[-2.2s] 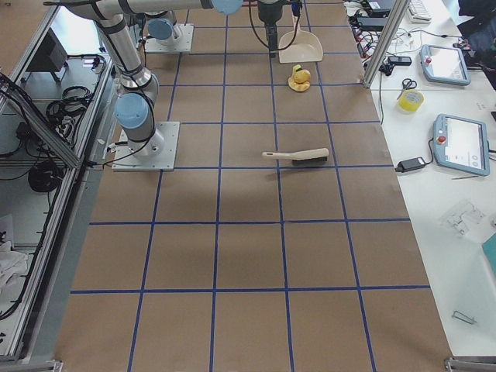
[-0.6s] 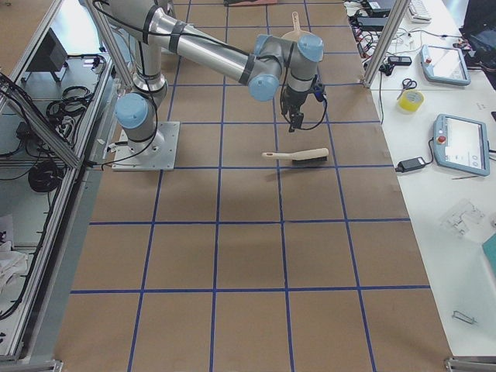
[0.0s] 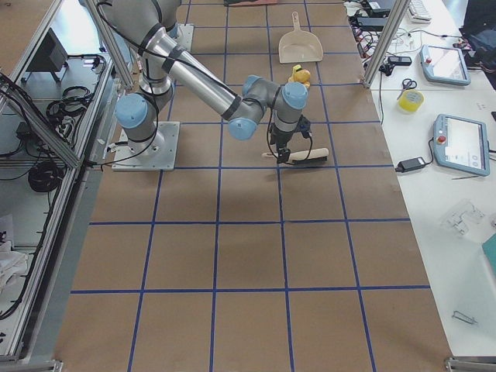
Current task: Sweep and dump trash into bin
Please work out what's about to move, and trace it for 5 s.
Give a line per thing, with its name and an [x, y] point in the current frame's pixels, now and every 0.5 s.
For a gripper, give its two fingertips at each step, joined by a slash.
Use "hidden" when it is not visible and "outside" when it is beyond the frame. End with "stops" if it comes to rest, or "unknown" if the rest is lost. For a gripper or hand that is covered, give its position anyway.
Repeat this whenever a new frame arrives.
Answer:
beige hand brush with black bristles: [299, 157] [299, 157] [299, 157] [299, 155] [300, 147] [301, 138] [297, 119] [291, 98] [283, 92] [277, 86] [281, 82]
robot's left gripper: outside [297, 2]/[280, 3] [308, 10]/[292, 9] [309, 17]/[293, 16] [306, 21]/[291, 21] [305, 24]/[291, 23] [301, 24]/[292, 24] [299, 24]/[293, 24] stops
robot's right gripper: [272, 145]/[278, 163] [268, 149]/[273, 166] [270, 153]/[273, 164] [271, 154]/[274, 164] [274, 156]/[275, 161] [275, 141]/[276, 146] [270, 114]/[270, 118] [264, 88]/[263, 92] [258, 80]/[256, 83] [256, 77]/[254, 80] [259, 74]/[257, 78]

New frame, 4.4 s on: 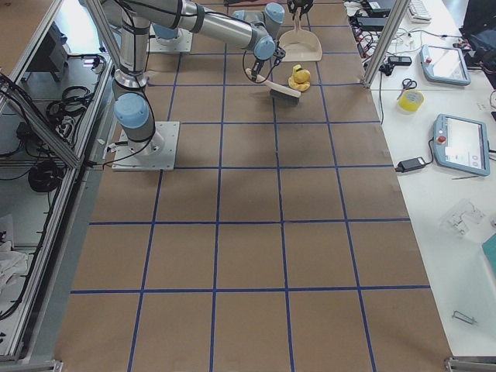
beige hand brush with black bristles: [276, 87] [281, 82] [285, 78] [286, 68] [286, 58] [286, 52] [283, 48] [284, 52] [289, 71] [293, 90] [295, 111]
beige dustpan: [299, 43] [301, 44] [302, 44] [303, 44] [303, 44] [303, 44] [304, 44] [304, 42] [305, 36] [305, 31] hidden
yellow-green sponge: [297, 70] [296, 69] [295, 68] [296, 58] [296, 49] [297, 44] [298, 43] [299, 42] hidden hidden hidden
yellow potato-like lump: [302, 76] [303, 74] [303, 71] [305, 62] [306, 53] [308, 48] [309, 47] [309, 43] [309, 36] [309, 30] hidden
croissant: [298, 85] [300, 82] [301, 78] [300, 68] [299, 58] [300, 54] [302, 54] [304, 52] [305, 45] [305, 39] hidden
robot's left gripper: [300, 23]/[294, 22] [301, 23]/[296, 23] [302, 23]/[296, 23] [302, 23]/[296, 23] [302, 23]/[296, 23] [302, 23]/[296, 23] [302, 23]/[297, 23] [303, 22]/[297, 22] [303, 21]/[297, 21] [300, 10]/[294, 10] outside
robot's right gripper: [256, 77]/[254, 80] [258, 75]/[256, 78] [264, 70]/[262, 73] [264, 62]/[262, 66] [264, 51]/[263, 55] [264, 38]/[263, 42] [262, 36]/[261, 40] [258, 39]/[257, 43] [263, 53]/[262, 56] [267, 81]/[266, 85] [267, 121]/[267, 126]

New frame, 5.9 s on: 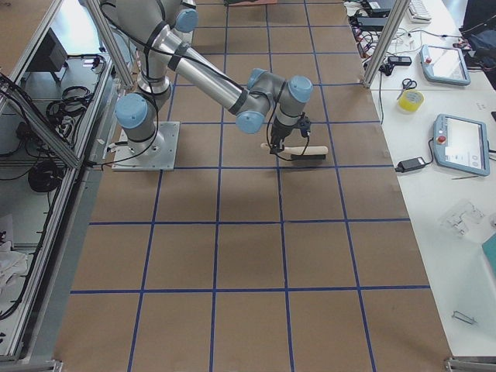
robot's right gripper: [271, 148]/[272, 153] [272, 152]/[272, 157] [271, 153]/[272, 158] [271, 153]/[272, 158] [271, 150]/[272, 162] [275, 145]/[276, 160] [280, 124]/[282, 142] [281, 78]/[282, 96] [279, 43]/[280, 58] [272, 39]/[274, 54] [271, 44]/[274, 58]

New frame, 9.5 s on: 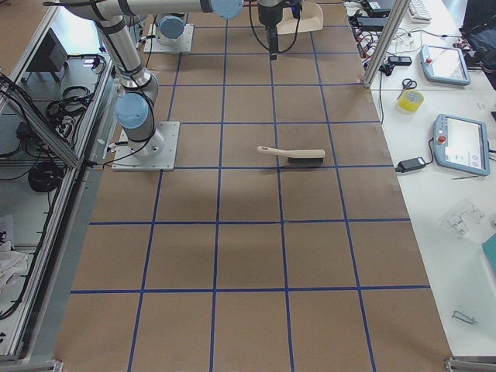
beige dustpan: [300, 16] [300, 27] [299, 37] [298, 41] [298, 44] stops
robot's left gripper: outside [305, 11]/[299, 11] [303, 18]/[297, 17] [300, 22]/[295, 21] [300, 23]/[294, 23] [299, 23]/[292, 22] [306, 13]/[292, 14] [300, 1]/[286, 4] outside outside outside

